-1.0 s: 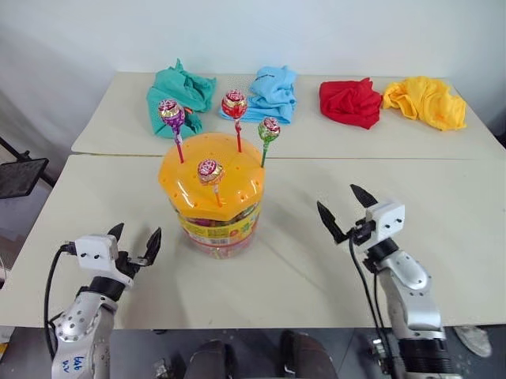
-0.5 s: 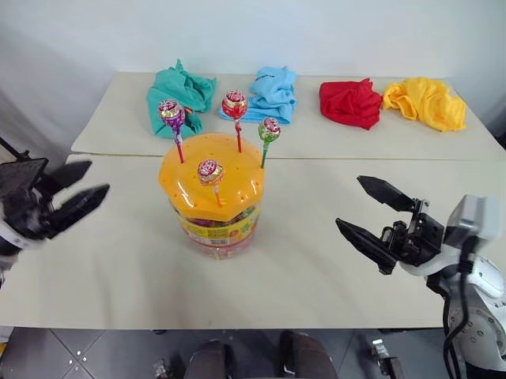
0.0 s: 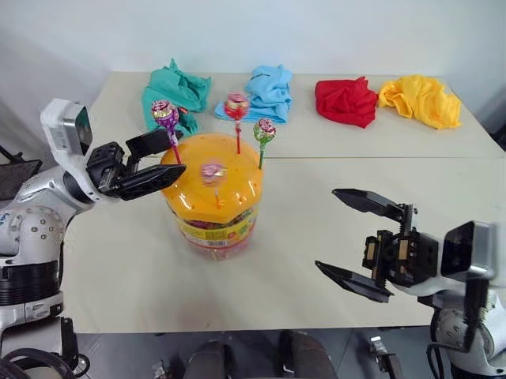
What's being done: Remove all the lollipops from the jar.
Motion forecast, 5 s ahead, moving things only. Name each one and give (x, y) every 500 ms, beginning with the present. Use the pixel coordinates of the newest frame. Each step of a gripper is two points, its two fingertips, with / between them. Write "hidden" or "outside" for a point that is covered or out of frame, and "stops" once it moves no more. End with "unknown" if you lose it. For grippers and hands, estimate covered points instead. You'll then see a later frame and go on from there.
purple lollipop: (168, 126) (156, 95) (104, 205) (94, 258) (95, 269) (93, 270) (91, 272) (83, 280) (85, 276) stops
green lollipop: (264, 139) (264, 139) (265, 140) (261, 139) (267, 131) (285, 117) (304, 103) (383, 232) (327, 226) (327, 230) (327, 231)
red lollipop: (236, 117) (235, 116) (233, 117) (227, 116) (222, 117) (222, 118) (221, 119) (205, 121) (206, 120) (211, 119) (221, 106)
orange lollipop: (213, 181) (211, 180) (208, 181) (201, 181) (196, 182) (197, 183) (197, 184) (176, 186) (179, 186) (183, 186) (189, 186)
left gripper: (182, 133)/(187, 167) (171, 115)/(175, 124) (111, 216)/(114, 218) (91, 254)/(103, 260) (92, 228)/(101, 240) (102, 207)/(107, 223) (113, 185)/(112, 206) (126, 216)/(123, 239) (96, 189)/(99, 210) (94, 182)/(98, 199) (99, 174)/(103, 192)
right gripper: (315, 261)/(331, 191) (314, 243)/(335, 178) (316, 288)/(308, 222) (315, 259)/(311, 203) (301, 200)/(305, 160) (290, 159)/(293, 137) (278, 118)/(281, 113) (379, 238)/(380, 234) (325, 206)/(325, 183) (219, 159)/(222, 133) (195, 129)/(195, 123)

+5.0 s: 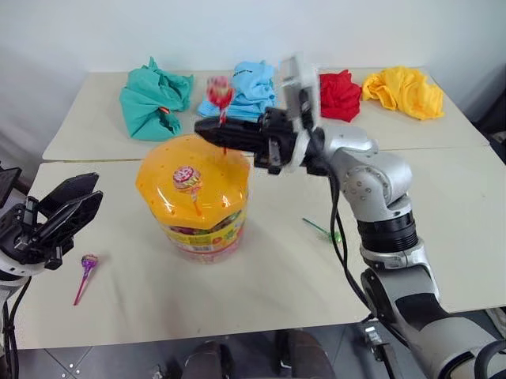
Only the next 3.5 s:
purple lollipop: (86, 275) (84, 278) (80, 283) (82, 280) stops
red lollipop: (221, 106) (367, 151) (391, 223) (395, 229) hidden hidden hidden (401, 234)
orange lollipop: (189, 186) (186, 188) (170, 189) (176, 187) (181, 186) (188, 166) (271, 156) (385, 184)
left gripper: (99, 174)/(103, 192) (111, 196)/(113, 219) (122, 227)/(118, 253) (100, 225)/(99, 247) (84, 225)/(86, 244) (86, 219)/(88, 239) (105, 218)/(104, 241) (132, 234)/(128, 259)
right gripper: (195, 129)/(195, 123) (348, 166)/(349, 163) (386, 231)/(390, 218) (293, 227)/(285, 185) (219, 228)/(206, 171) (184, 196)/(182, 162) (263, 169)/(264, 164) (383, 191)/(385, 188)

